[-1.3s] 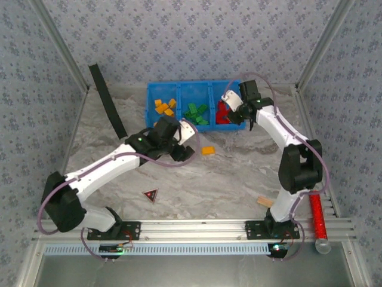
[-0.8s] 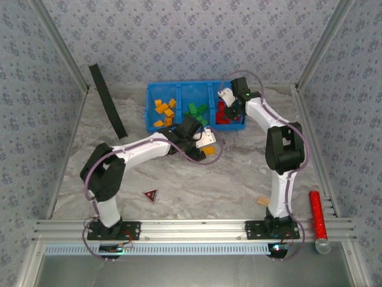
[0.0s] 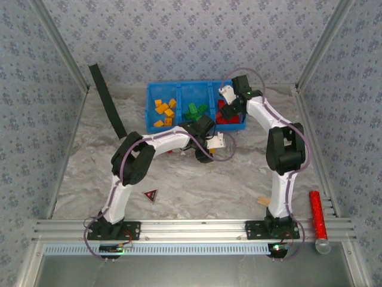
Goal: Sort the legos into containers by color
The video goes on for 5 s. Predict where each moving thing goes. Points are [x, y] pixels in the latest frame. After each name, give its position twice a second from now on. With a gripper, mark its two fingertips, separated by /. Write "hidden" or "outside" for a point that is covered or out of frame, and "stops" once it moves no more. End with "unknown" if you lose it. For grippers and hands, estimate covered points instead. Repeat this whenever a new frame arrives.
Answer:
orange lego brick: [208, 151] [208, 152] [195, 138] [168, 108] [162, 120] [160, 118] stops
robot's left gripper: [208, 146]/[210, 159] [208, 153]/[209, 158] [195, 143]/[197, 148] [166, 107]/[171, 110] [161, 119]/[168, 120] [152, 108]/[164, 109] [134, 90]/[149, 92] [114, 111]/[135, 117] [108, 117]/[131, 124] [107, 117]/[131, 125] [103, 117]/[128, 125]
robot's right gripper: [226, 113]/[235, 107] [232, 109]/[242, 103] [239, 116]/[251, 111] [206, 142]/[218, 135] [170, 154]/[180, 146] [162, 155]/[172, 148] [161, 151]/[170, 144] [164, 146]/[168, 143] [181, 154]/[183, 152] [169, 146]/[178, 137] [163, 148]/[172, 139]

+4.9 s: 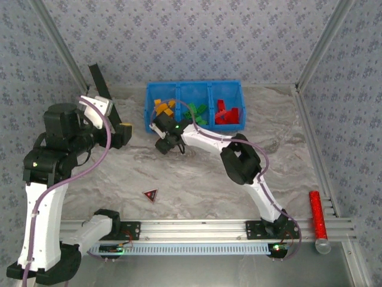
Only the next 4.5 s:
long red lego brick: hidden [162, 144] hidden [222, 107] [220, 103] stops
robot's left gripper: [103, 117]/[128, 125] [102, 117]/[128, 125] [105, 117]/[130, 125] [104, 114]/[129, 120] [102, 115]/[128, 121] [102, 114]/[128, 119] [92, 136]/[115, 131] [104, 146]/[124, 142] [108, 138]/[128, 136] [109, 138]/[129, 136]
robot's right gripper: [163, 147]/[172, 138] [165, 147]/[168, 144] [194, 147]/[197, 144] [227, 117]/[231, 116] [226, 109]/[229, 108] [222, 106]/[232, 102] [230, 105]/[252, 99] [250, 141]/[272, 140] [256, 140]/[277, 141] [251, 140]/[271, 139]

